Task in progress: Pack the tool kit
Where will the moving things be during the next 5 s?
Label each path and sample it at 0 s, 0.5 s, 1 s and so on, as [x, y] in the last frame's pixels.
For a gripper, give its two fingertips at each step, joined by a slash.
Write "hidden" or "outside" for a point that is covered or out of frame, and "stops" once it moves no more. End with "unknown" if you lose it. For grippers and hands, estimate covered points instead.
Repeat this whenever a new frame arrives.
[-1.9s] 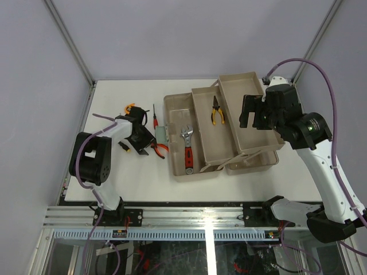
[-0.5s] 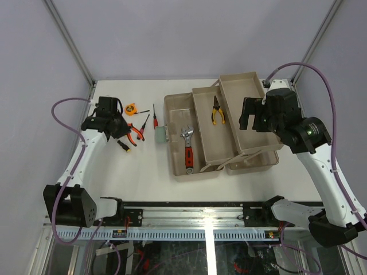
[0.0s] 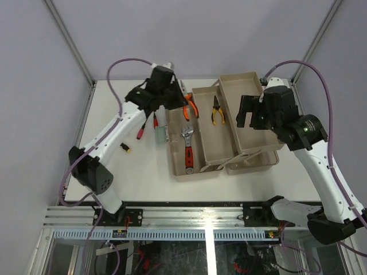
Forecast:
orange-handled pliers: [189, 102] [218, 131] [219, 136] stops
black and yellow screwdriver: [121, 143] [121, 143] [121, 143] [121, 143] [121, 143] [121, 143] [121, 143] [121, 143] [123, 143] [121, 142] [170, 73]
robot's left gripper: [185, 104]/[186, 104] [214, 132]/[215, 132] [217, 140]/[218, 140] [211, 138]/[212, 138] [209, 139]/[216, 136] [178, 106]/[186, 102] [104, 126]/[111, 120] [117, 150]/[123, 144] [124, 151]/[129, 146] [125, 149]/[127, 147] [167, 81]/[170, 79]
robot's right gripper: [238, 117]/[261, 118] [244, 118]/[268, 120] [245, 119]/[270, 120] [248, 122]/[273, 122] [249, 123]/[274, 123] [248, 122]/[273, 122] [227, 115]/[249, 114] [231, 117]/[253, 117] [232, 118]/[254, 118] [234, 120]/[256, 119] [241, 111]/[265, 112]

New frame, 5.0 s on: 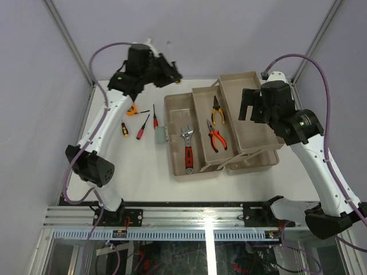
black and yellow screwdriver: [174, 68] [235, 96] [245, 108] [250, 108] [259, 111] stops
short black and yellow screwdriver: [124, 126] [124, 126] [124, 126] [124, 126] [124, 126] [124, 126] [124, 126] [124, 113] [155, 92] [230, 94] [244, 103]
robot's left gripper: [177, 79]/[180, 77] [234, 108]/[237, 107] [243, 120]/[246, 118] [242, 118]/[249, 115] [206, 82]/[214, 78] [128, 103]/[139, 100] [118, 128]/[128, 124] [123, 129]/[125, 129] [169, 65]/[170, 64] [235, 100]/[237, 99] [243, 115]/[245, 115]
robot's right gripper: [242, 110]/[267, 111] [282, 116]/[310, 124] [286, 120]/[314, 128] [286, 120]/[315, 128] [285, 123]/[314, 131] [259, 115]/[285, 118] [261, 115]/[287, 119] [259, 115]/[284, 118] [257, 113]/[283, 117] [274, 117]/[301, 125] [273, 118]/[299, 125]

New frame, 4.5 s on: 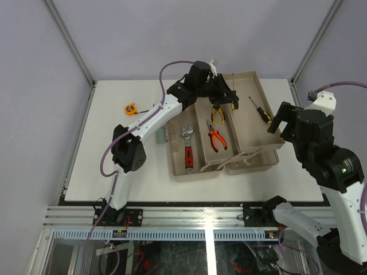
short black and yellow screwdriver: [235, 95] [244, 103] [254, 112] [256, 114] stops
pink-handled screwdriver: hidden hidden [143, 128] [143, 128] [143, 128] [142, 128] [142, 109] [172, 79] [234, 92] [252, 110] [251, 113]
robot's left gripper: [235, 100]/[237, 99] [243, 115]/[245, 114] [241, 114]/[252, 108] [146, 62]/[159, 56] [126, 118]/[141, 119] [132, 130]/[144, 133] [138, 134]/[140, 134] [168, 71]/[169, 70] [238, 107]/[240, 105] [251, 120]/[253, 118] [247, 118]/[254, 114]
robot's right gripper: [275, 118]/[301, 125] [273, 118]/[299, 125] [273, 118]/[300, 125] [271, 122]/[297, 129] [256, 116]/[281, 121] [253, 117]/[278, 121] [253, 117]/[278, 122] [255, 117]/[280, 121] [266, 119]/[292, 125] [269, 119]/[295, 126] [271, 120]/[297, 128]

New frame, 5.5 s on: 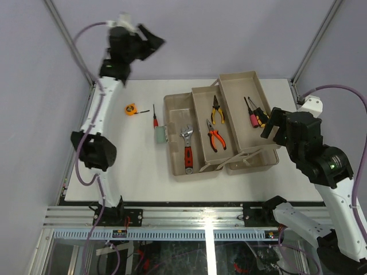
red-handled screwdriver: [155, 117] [155, 117] [155, 117] [151, 114] [180, 106] [229, 97] [248, 108] [246, 112] [237, 111] stops
robot's left gripper: [157, 49]/[165, 42] [145, 112]/[155, 107] [147, 124]/[157, 120] [151, 123]/[152, 123] [147, 60]/[148, 58] [237, 98]/[238, 97] [246, 113]/[248, 112] [243, 111]/[249, 107] [205, 69]/[212, 64] [123, 85]/[135, 83] [121, 110]/[135, 104]
robot's right gripper: [267, 124]/[292, 131] [252, 120]/[275, 126] [252, 121]/[276, 127] [251, 121]/[274, 127] [248, 119]/[272, 124] [265, 120]/[289, 128] [275, 121]/[300, 130] [276, 121]/[300, 130] [275, 123]/[300, 132] [259, 119]/[282, 126] [261, 120]/[283, 128]

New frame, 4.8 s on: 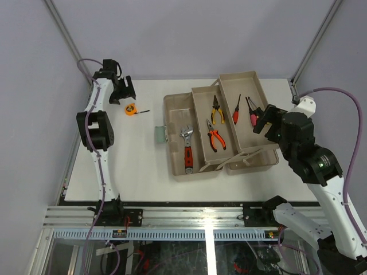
orange tape measure: [131, 109] [131, 109] [130, 109] [131, 103] [144, 89] [207, 66] [245, 95] [247, 107] [248, 112] [248, 125] [248, 132]
robot's left gripper: [120, 103]/[133, 98] [122, 112]/[136, 105] [121, 116]/[135, 110] [123, 114]/[130, 111] [135, 87]/[142, 83] [209, 76]/[213, 70] [241, 99]/[246, 94] [241, 116]/[249, 112] [241, 115]/[250, 112] [240, 115]/[250, 111] [230, 102]/[240, 99]
robot's right gripper: [258, 119]/[282, 127] [260, 121]/[282, 129] [257, 121]/[280, 128] [255, 119]/[278, 127] [253, 118]/[276, 125] [267, 117]/[290, 127] [280, 121]/[303, 132] [284, 124]/[308, 136] [288, 127]/[311, 139] stops

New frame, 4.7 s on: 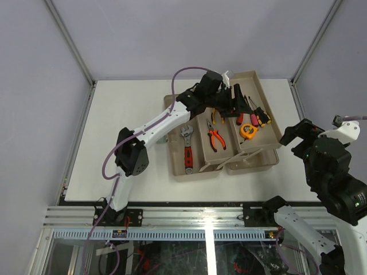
orange-handled pliers: [216, 136] [216, 136] [216, 136] [216, 136] [213, 136] [204, 137] [192, 138] [192, 138] [192, 138] [192, 138] [189, 136]
black and yellow screwdriver: [261, 112] [261, 112] [261, 112] [261, 112] [260, 112] [252, 115] [241, 120] [241, 120] [241, 120] [241, 120] [234, 116]
short black and yellow screwdriver: [257, 115] [257, 115] [257, 115] [257, 115] [256, 115] [248, 118] [237, 122] [237, 122] [237, 122] [237, 122] [229, 118]
pink-handled screwdriver: [252, 113] [252, 113] [252, 113] [252, 113] [250, 114] [243, 116] [231, 120] [231, 120] [231, 120] [231, 120] [223, 116]
red-handled screwdriver: [241, 111] [241, 111] [241, 111] [241, 111] [239, 112] [232, 114] [221, 117] [221, 117] [221, 117] [221, 117] [213, 113]
orange tape measure: [248, 132] [249, 132] [249, 132] [249, 132] [247, 133] [237, 136] [223, 139] [223, 139] [223, 139] [223, 139] [215, 135]
beige cantilever toolbox: [223, 127] [223, 127] [223, 127] [223, 127] [221, 127] [211, 128] [198, 129] stops
red-handled adjustable wrench: [188, 149] [188, 149] [188, 149] [188, 149] [186, 149] [178, 148] [167, 148] stops
yellow-handled pliers: [217, 111] [217, 111] [217, 111] [217, 111] [216, 111] [209, 112] [200, 113] [200, 113] [200, 113] [200, 113] [196, 111]
robot's left gripper: [239, 114]/[249, 111] [178, 71]/[189, 66] [154, 118]/[167, 113] [156, 117]/[169, 113] [165, 117]/[165, 117] [154, 114]/[154, 114] stops
robot's right gripper: [288, 127]/[312, 139] [287, 126]/[312, 137] [272, 119]/[298, 126] [284, 128]/[310, 138] [283, 125]/[309, 135] [270, 111]/[296, 116] [264, 122]/[285, 127] [249, 151]/[265, 155] [244, 154]/[255, 158] [247, 155]/[248, 156] [251, 143]/[252, 143]

